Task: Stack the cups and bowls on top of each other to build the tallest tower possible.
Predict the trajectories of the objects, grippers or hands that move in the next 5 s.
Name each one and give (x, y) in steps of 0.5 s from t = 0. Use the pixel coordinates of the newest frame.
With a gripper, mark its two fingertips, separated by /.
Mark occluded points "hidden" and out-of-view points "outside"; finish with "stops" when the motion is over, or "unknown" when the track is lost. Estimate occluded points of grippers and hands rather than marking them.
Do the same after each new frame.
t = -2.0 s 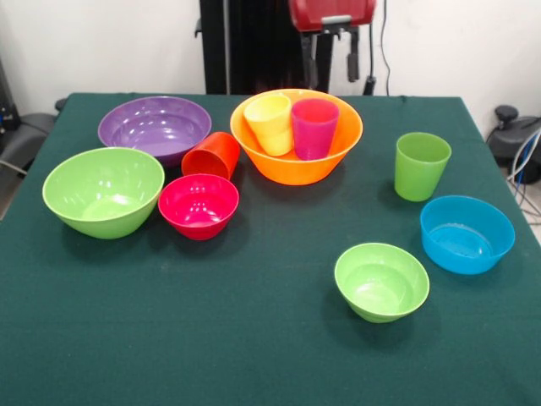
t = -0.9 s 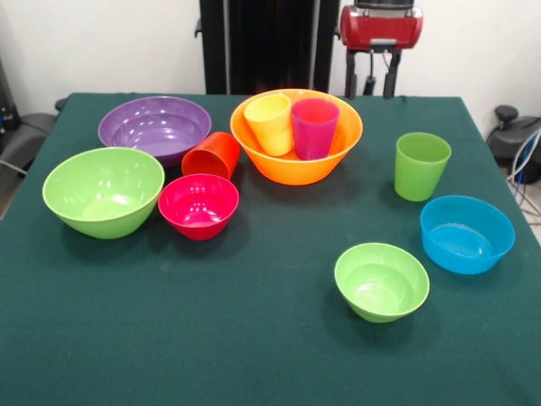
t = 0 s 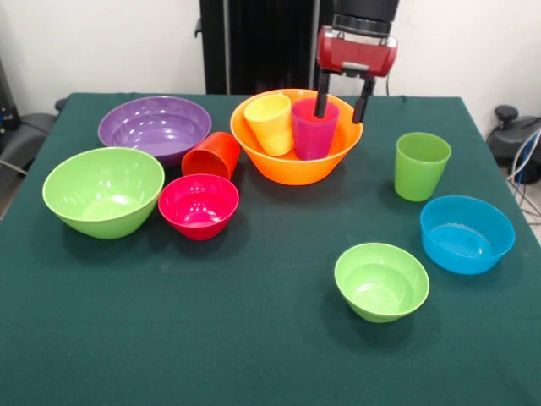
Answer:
green cup: (421, 166) (421, 166) (421, 166) (421, 166) (421, 166) (429, 164) (433, 162) (429, 168) stops
robot gripper: (319, 117)/(357, 122) (337, 125)/(377, 132) (337, 129)/(378, 136) (340, 137)/(379, 144) (350, 154)/(388, 159) (371, 160)/(410, 159) (395, 156)/(436, 153) (407, 154)/(447, 150) (410, 151)/(451, 146) (409, 146)/(449, 142) (394, 141)/(432, 140)

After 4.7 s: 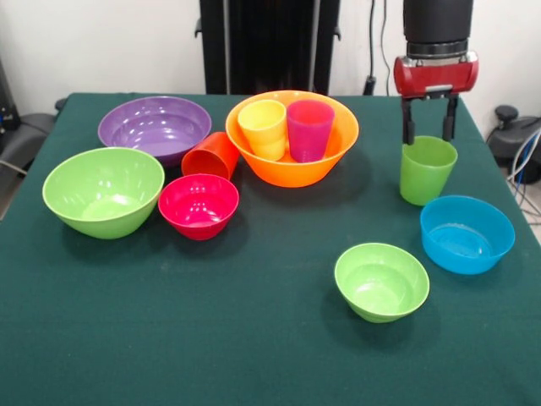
green cup: (427, 169) (426, 169) (425, 161) (418, 159) (410, 156) (404, 156) (405, 166) (412, 172) (392, 137) (359, 76) (347, 27)
robot gripper: (408, 144)/(448, 140) (388, 140)/(425, 140) (369, 139)/(405, 140) (362, 145)/(397, 147) (357, 149)/(392, 149) (359, 152)/(391, 152) (373, 159)/(389, 157) (380, 163)/(395, 162) (361, 130)/(376, 129) (330, 66)/(343, 66) (323, 17)/(336, 17)

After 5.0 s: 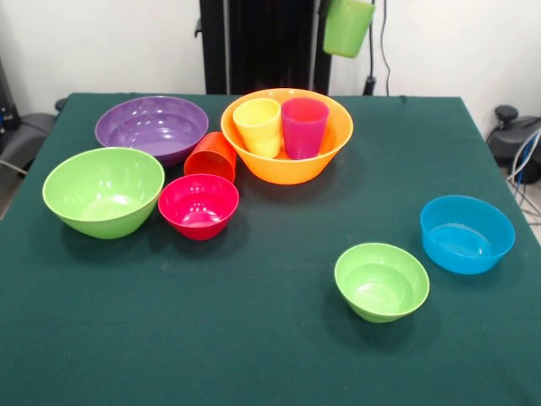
green cup: (347, 27) (341, 27) (287, 25) (265, 20) (264, 25) (275, 40) (294, 61) (309, 84) (307, 101) (302, 113) (302, 120)
robot gripper: (323, 17)/(336, 17) (315, 15)/(328, 15) (258, 10)/(271, 9) (235, 4)/(248, 3) (232, 13)/(245, 11) (240, 30)/(253, 27) (259, 57)/(273, 53) (275, 80)/(288, 77) (273, 96)/(286, 93) (270, 107)/(283, 105) (270, 112)/(284, 109)

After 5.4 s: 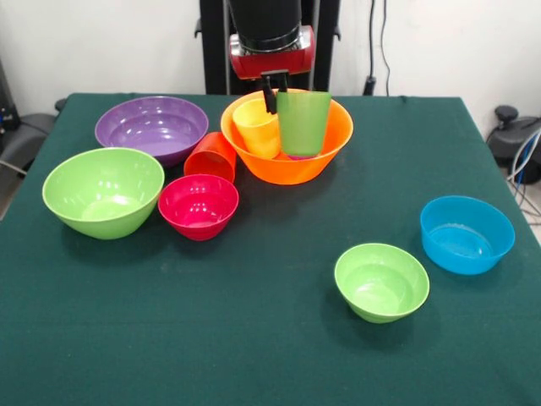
green cup: (303, 123) (303, 119) (292, 118) (276, 124) (285, 132) (285, 138) (287, 138) (289, 138) (285, 139) stops
yellow cup: (259, 127) (259, 127) (259, 127) (261, 124) (267, 117) stops
magenta cup: (304, 128) (304, 128) (304, 128) (307, 125) (312, 118) stops
robot gripper: (271, 113)/(285, 111) (272, 109)/(286, 107) (262, 107)/(275, 105) (249, 111)/(263, 108) (258, 121)/(270, 116) (258, 129)/(270, 124) (247, 131)/(277, 122) (243, 132)/(278, 128) (241, 134)/(277, 133) (213, 97)/(249, 98) (199, 66)/(237, 71)

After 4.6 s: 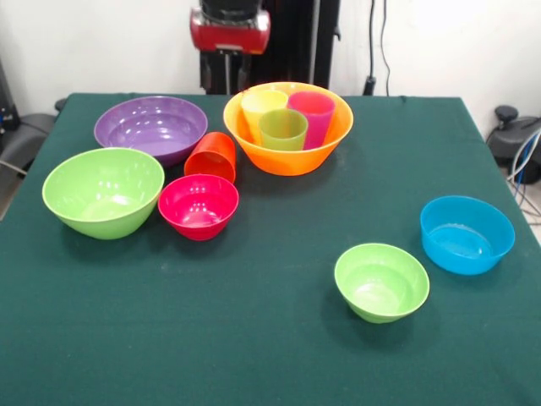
robot gripper: (206, 88)/(243, 90) (197, 61)/(235, 66) (204, 65)/(242, 69) (187, 74)/(224, 78) (169, 79)/(206, 82) (157, 106)/(195, 106) (157, 126)/(194, 124) (148, 134)/(186, 131) (137, 136)/(176, 133) (123, 142)/(164, 139) (123, 157)/(162, 154)

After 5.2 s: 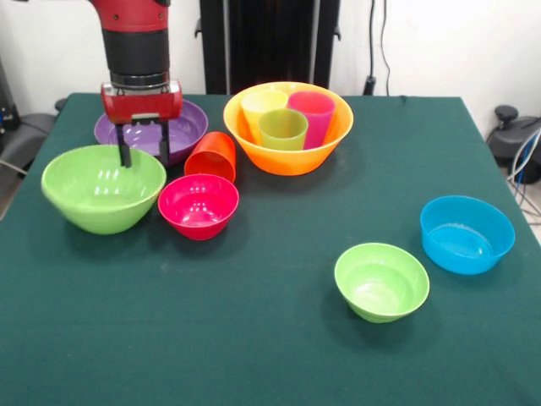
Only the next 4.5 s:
large green bowl: (104, 189) (96, 192) (98, 189) (103, 188) (105, 190) (95, 177) (79, 138) (82, 123) (77, 116) (71, 112)
robot gripper: (126, 166)/(165, 162) (138, 171)/(175, 168) (144, 174)/(174, 171) (152, 175)/(167, 174) (156, 180)/(170, 178) (146, 163)/(159, 162) (131, 125)/(144, 125) (133, 109)/(146, 109) (128, 102)/(141, 102) (121, 99)/(134, 100)

